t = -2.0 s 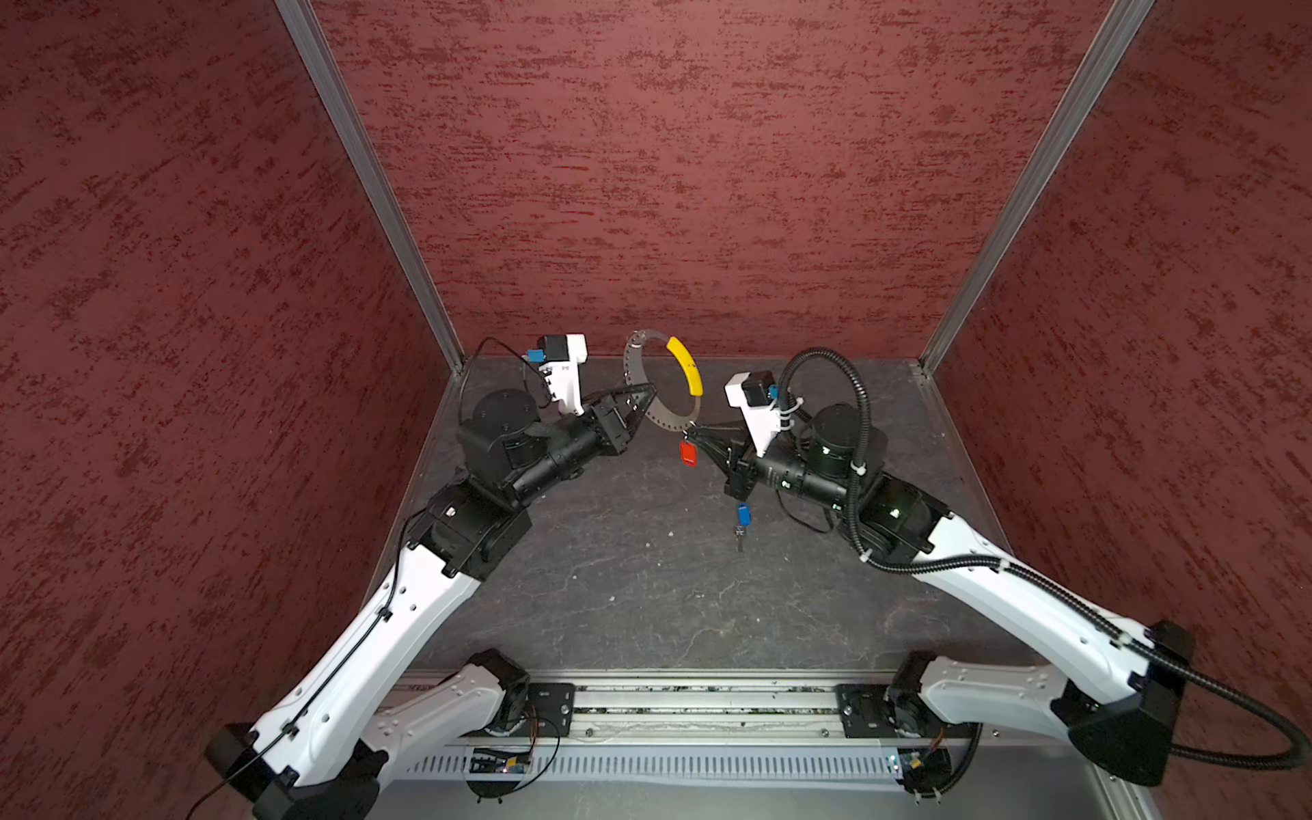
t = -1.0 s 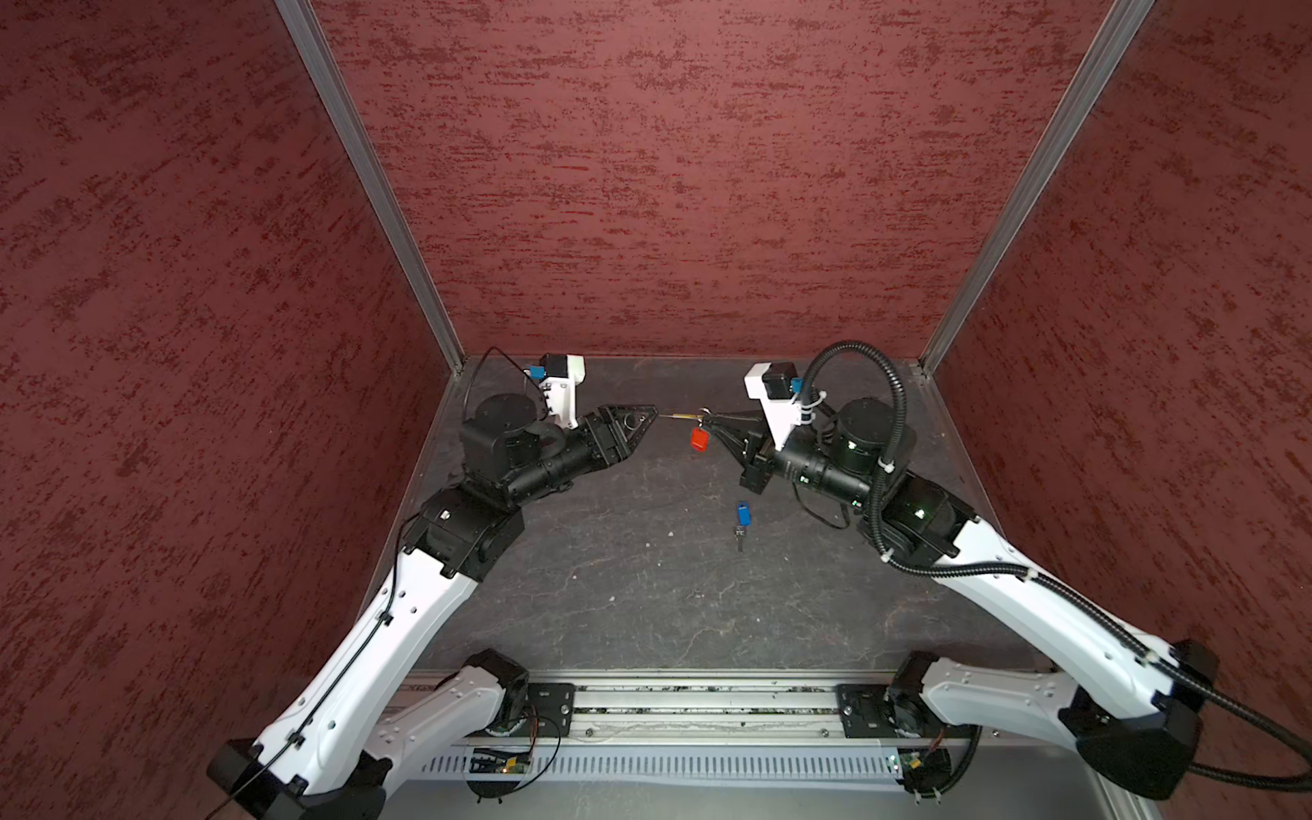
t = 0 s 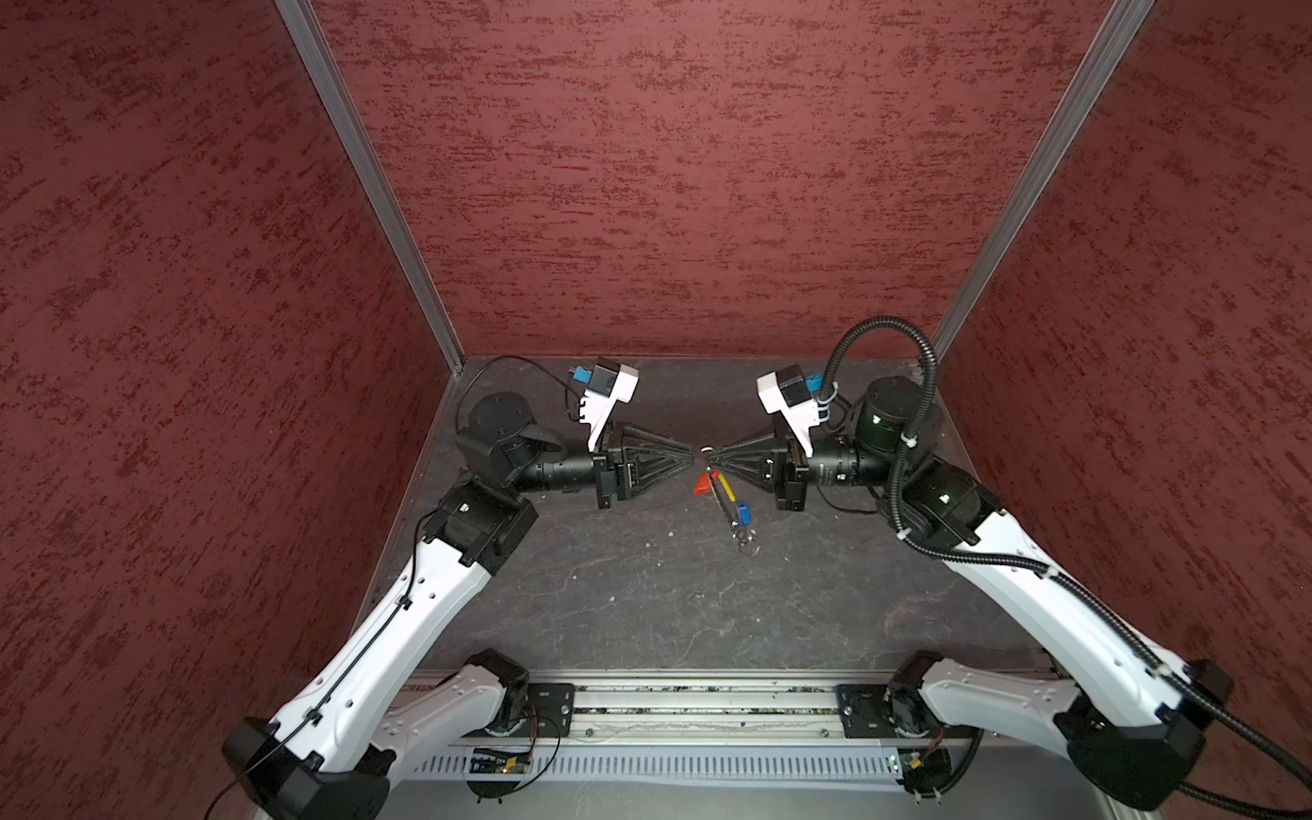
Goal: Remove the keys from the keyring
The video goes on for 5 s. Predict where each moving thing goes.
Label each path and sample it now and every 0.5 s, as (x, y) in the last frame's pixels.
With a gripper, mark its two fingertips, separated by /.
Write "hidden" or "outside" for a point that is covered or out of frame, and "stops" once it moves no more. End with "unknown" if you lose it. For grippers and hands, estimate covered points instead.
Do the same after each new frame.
large metal keyring with yellow sleeve: (728, 502) (722, 498) (705, 474) (712, 477) (694, 466) (683, 492) (697, 474) stops
red-headed key: (703, 482) (713, 480) (707, 478) (714, 481) (713, 470) (698, 481) (705, 469) (702, 464) stops
robot's right gripper: (709, 459)/(709, 459) (708, 460)/(708, 460) (707, 456)/(707, 456) (711, 456)/(711, 448) (731, 446)/(738, 421) (714, 462)/(719, 435) (693, 485)/(697, 459) (694, 470)/(694, 469) stops

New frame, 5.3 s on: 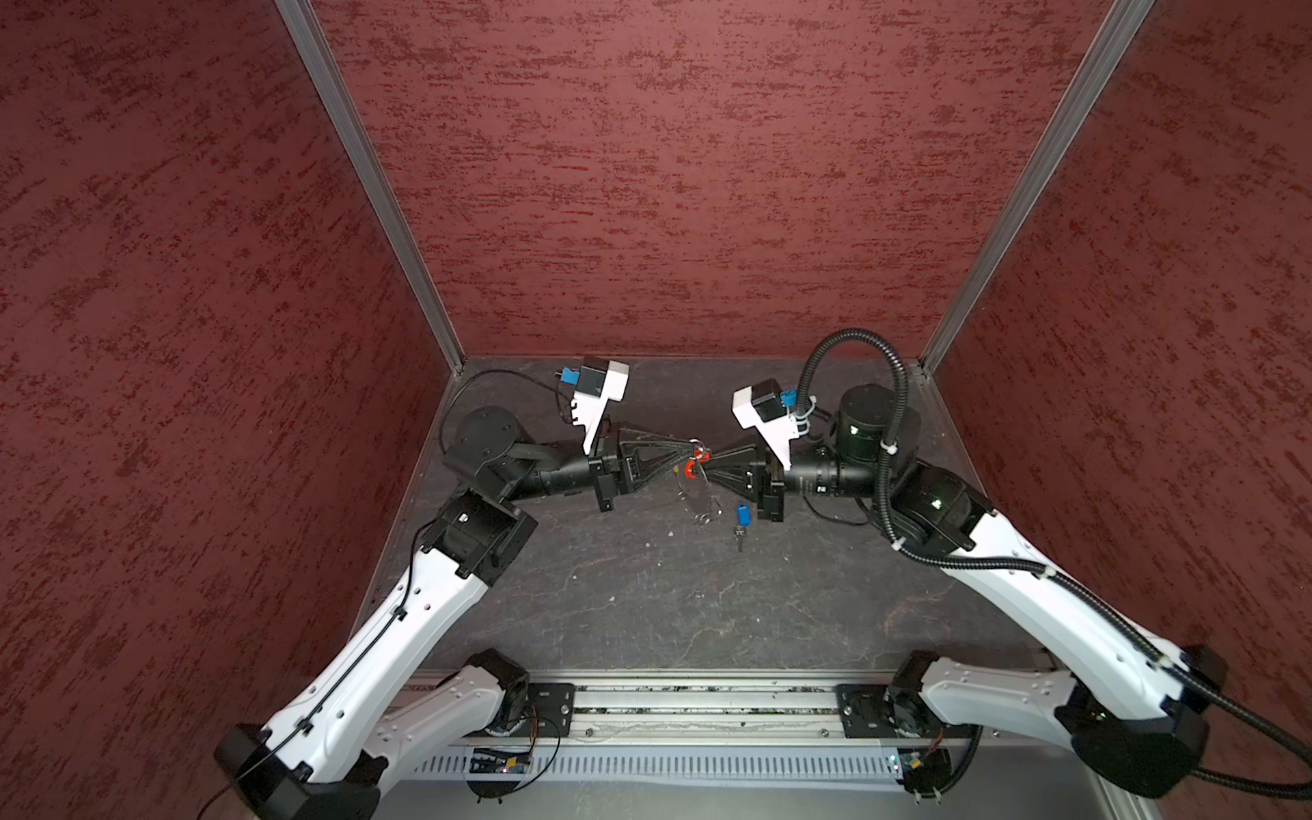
red-headed key: (695, 463) (691, 471) (693, 472) (692, 473) (688, 472) (687, 471) (689, 471) (695, 480) (697, 490) stops
robot's right gripper: (693, 467)/(693, 466) (689, 481)/(689, 480) (720, 464)/(727, 435) (700, 450)/(702, 431) (695, 461)/(695, 448) (692, 461)/(692, 454) (691, 457)/(691, 457) (697, 466)/(697, 466) stops

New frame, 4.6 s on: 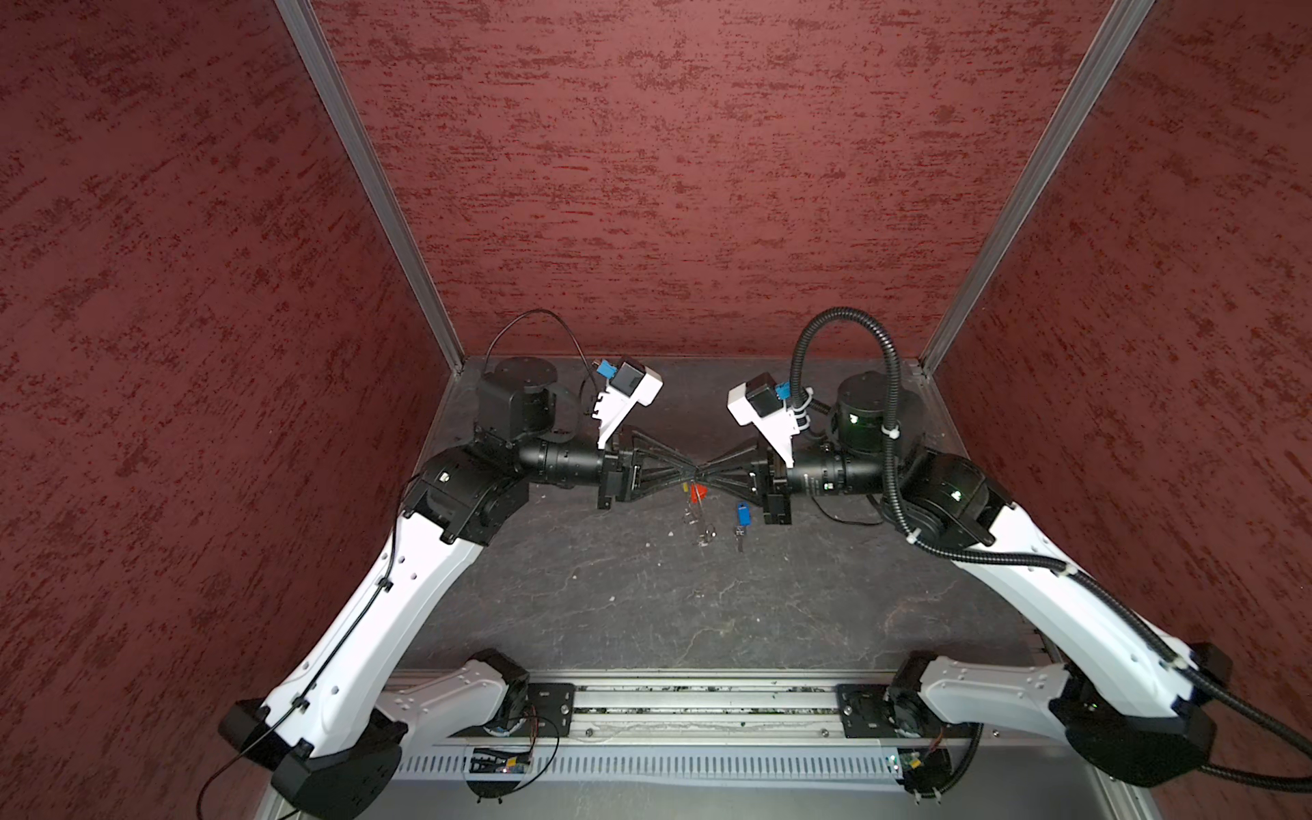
robot's left gripper: (693, 467)/(694, 473) (695, 465)/(695, 465) (691, 459)/(691, 459) (695, 450)/(695, 450) (698, 446)/(698, 446) (697, 441)/(697, 441) (696, 444)/(696, 444) (693, 447)/(693, 447) (690, 449)/(690, 449) (690, 448)/(690, 448) (687, 440)/(690, 460)
robot's right gripper: (696, 474)/(696, 474) (696, 470)/(696, 470) (707, 475)/(715, 447) (704, 480)/(708, 450) (699, 473)/(700, 463) (697, 472)/(697, 472) (693, 483)/(694, 475) (716, 458)/(720, 432) (699, 451)/(699, 442) (693, 459)/(693, 455) (692, 463)/(692, 463)

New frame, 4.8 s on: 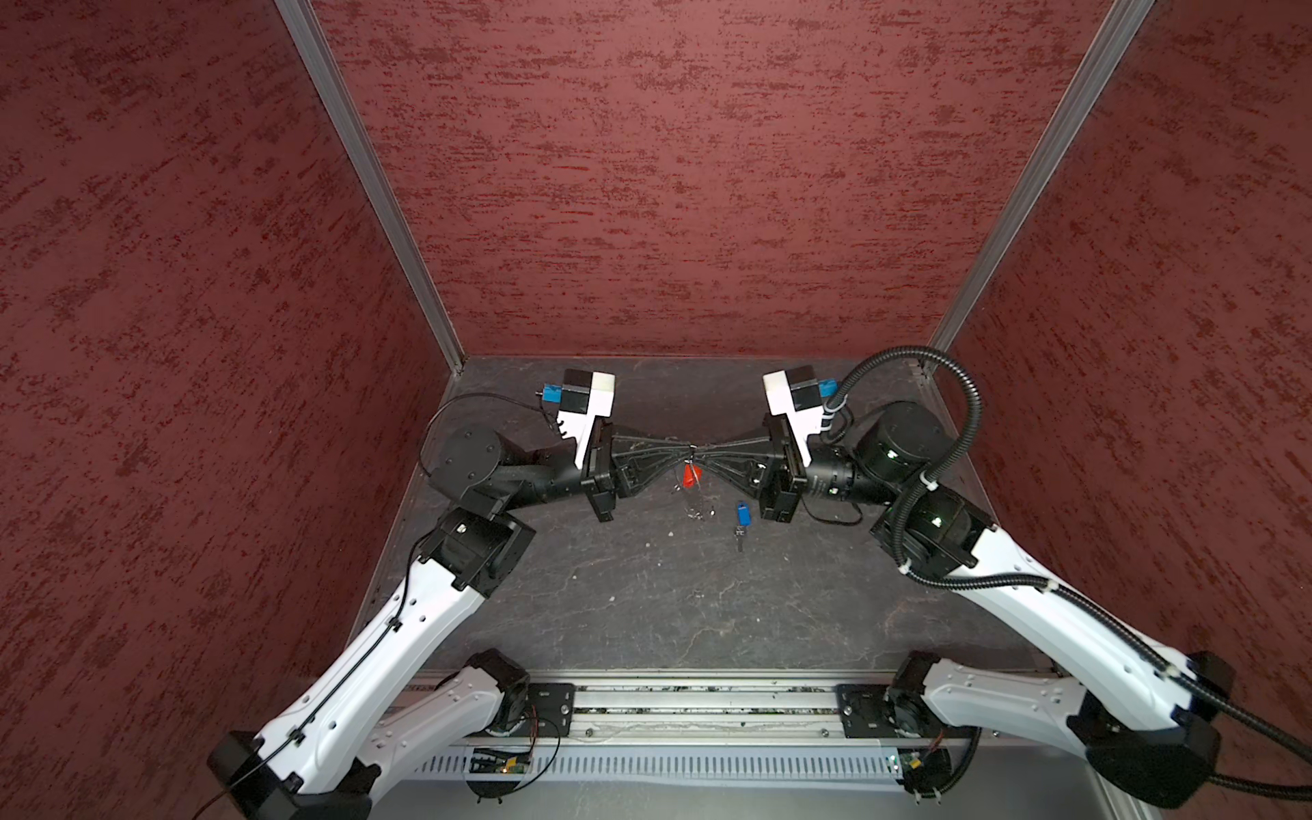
large metal keyring with yellow sleeve: (693, 478) (695, 490) (696, 499) (689, 504) (685, 506) (687, 503) (690, 498) (689, 494) (684, 493) stops
robot's left gripper: (689, 448)/(689, 448) (680, 436)/(685, 462) (679, 445)/(686, 470) (684, 455)/(689, 478) (689, 462)/(692, 473) (689, 470)/(690, 474) (687, 469)/(687, 469) (681, 465)/(681, 465) stops
robot's right gripper: (692, 458)/(692, 458) (698, 465)/(698, 465) (693, 469)/(693, 469) (691, 477)/(691, 477) (691, 481)/(691, 481) (694, 473)/(694, 473) (693, 466)/(693, 465) (704, 478)/(710, 449) (692, 487)/(693, 459) (689, 475)/(688, 474) (679, 478)/(679, 477)

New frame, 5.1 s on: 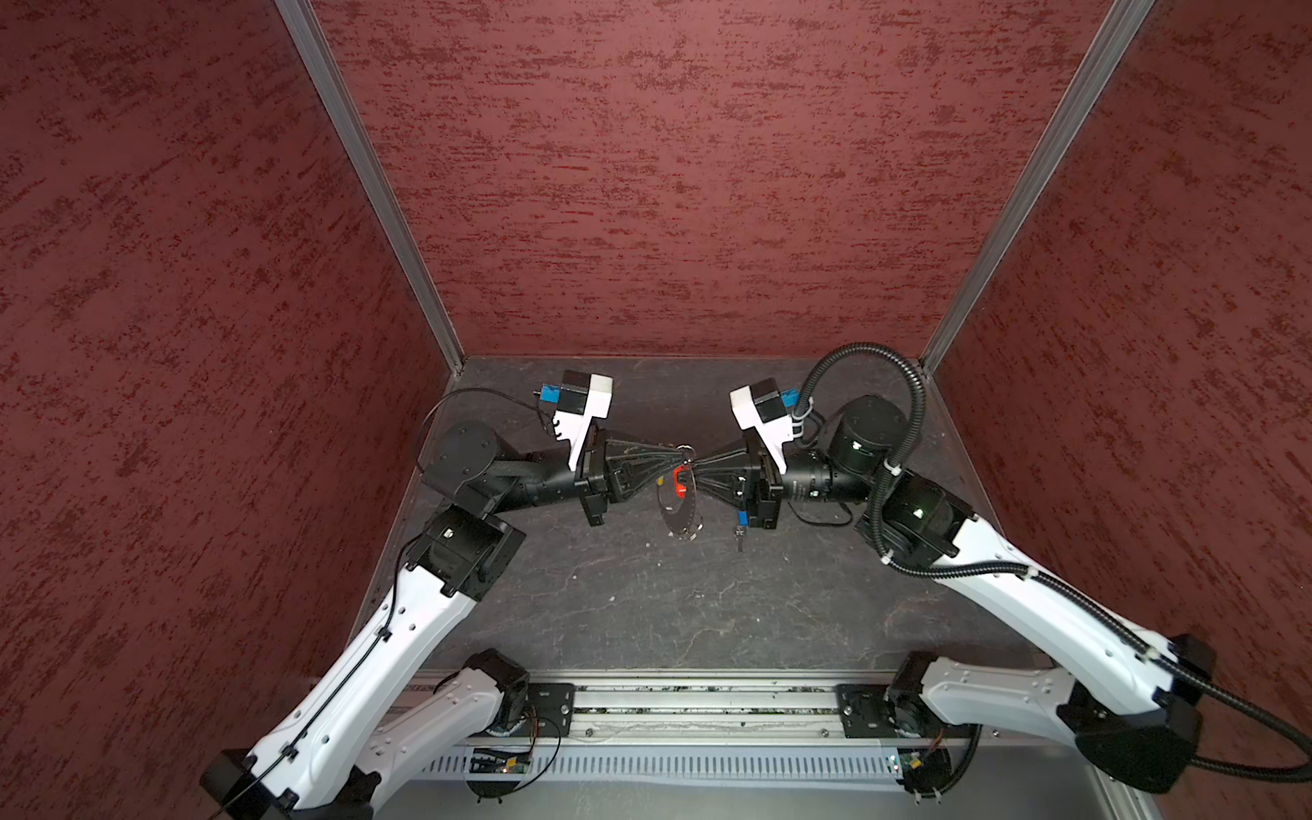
large metal keyring with yellow sleeve: (676, 492) (690, 473) (669, 488) (672, 491) (686, 478) (682, 484) (684, 494) stops
red-headed key: (681, 480) (682, 472) (687, 466) (692, 472) (688, 470) (692, 470) (698, 476) stops
robot's left gripper: (682, 455)/(682, 455) (683, 453)/(683, 453) (680, 455)/(680, 455) (680, 453)/(680, 453) (680, 453)/(680, 453) (680, 454)/(680, 454) (675, 441)/(682, 467) (687, 446)/(691, 464) stops
robot's right gripper: (677, 477)/(677, 476) (683, 491)/(685, 466) (709, 452)/(717, 425) (686, 459)/(689, 438) (687, 455)/(687, 447) (687, 450)/(687, 450) (696, 456)/(696, 456) (704, 472)/(704, 472) (704, 474)/(704, 474) (703, 469)/(703, 469) (700, 464)/(700, 464)

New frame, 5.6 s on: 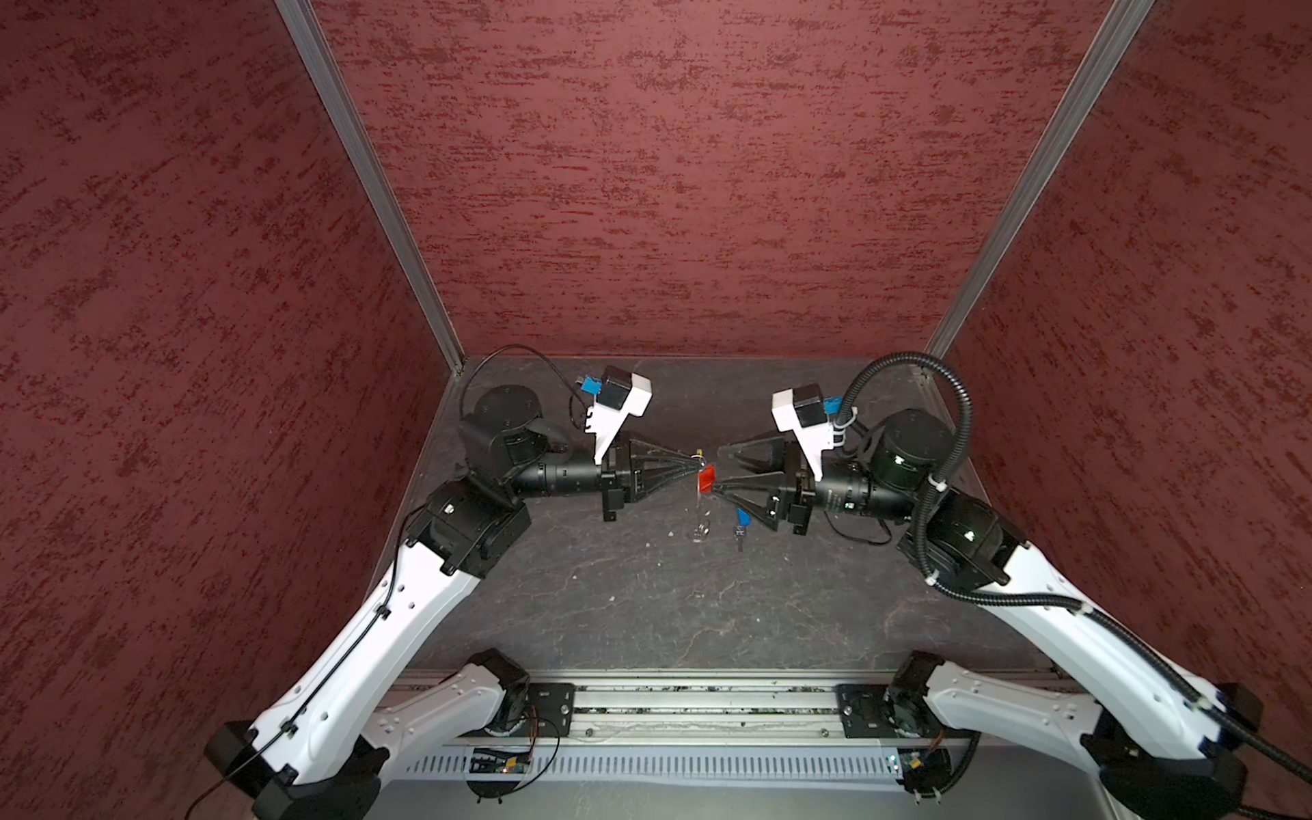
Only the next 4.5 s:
robot's left gripper: (697, 465)/(697, 465) (699, 462)/(699, 462) (697, 459)/(697, 459) (695, 458)/(695, 458) (689, 460)/(689, 460) (690, 458)/(690, 458) (688, 454)/(688, 454) (689, 455)/(689, 455) (676, 441)/(680, 459) (684, 458)/(687, 470)
robot's right gripper: (712, 486)/(717, 455) (708, 482)/(709, 470) (702, 479)/(702, 478) (692, 483)/(692, 483) (716, 477)/(720, 450) (699, 454)/(700, 436) (695, 456)/(695, 448) (692, 452)/(692, 452) (699, 461)/(699, 461) (698, 472)/(698, 472)

